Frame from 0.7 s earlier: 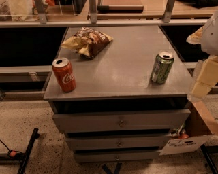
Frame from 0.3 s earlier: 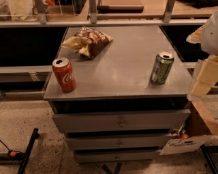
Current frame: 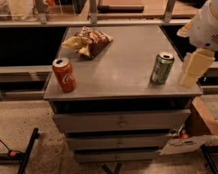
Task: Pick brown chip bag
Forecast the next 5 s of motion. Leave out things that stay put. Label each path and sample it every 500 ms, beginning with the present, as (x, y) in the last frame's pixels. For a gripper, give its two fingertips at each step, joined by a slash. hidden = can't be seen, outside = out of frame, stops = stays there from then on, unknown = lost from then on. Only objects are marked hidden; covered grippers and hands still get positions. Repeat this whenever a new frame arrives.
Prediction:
robot gripper with tan fingers: (184, 85)/(178, 33) (163, 74)/(161, 23) (144, 63)/(145, 15) (142, 60)/(144, 12) (134, 51)/(137, 6) (122, 43)/(127, 1) (109, 42)/(114, 1) (102, 44)/(106, 3) (95, 48)/(99, 5) (92, 51)/(93, 10) (90, 55)/(90, 15)

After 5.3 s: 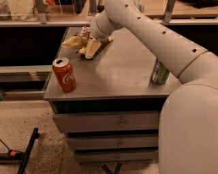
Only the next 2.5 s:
brown chip bag: (88, 42) (88, 42) (88, 41) (88, 40) (90, 37) (91, 35)
robot gripper with tan fingers: (89, 57)/(88, 18) (86, 55)/(86, 26) (83, 52)/(83, 33) (83, 48)/(83, 36) (86, 40)/(85, 30) (88, 34)/(87, 27)

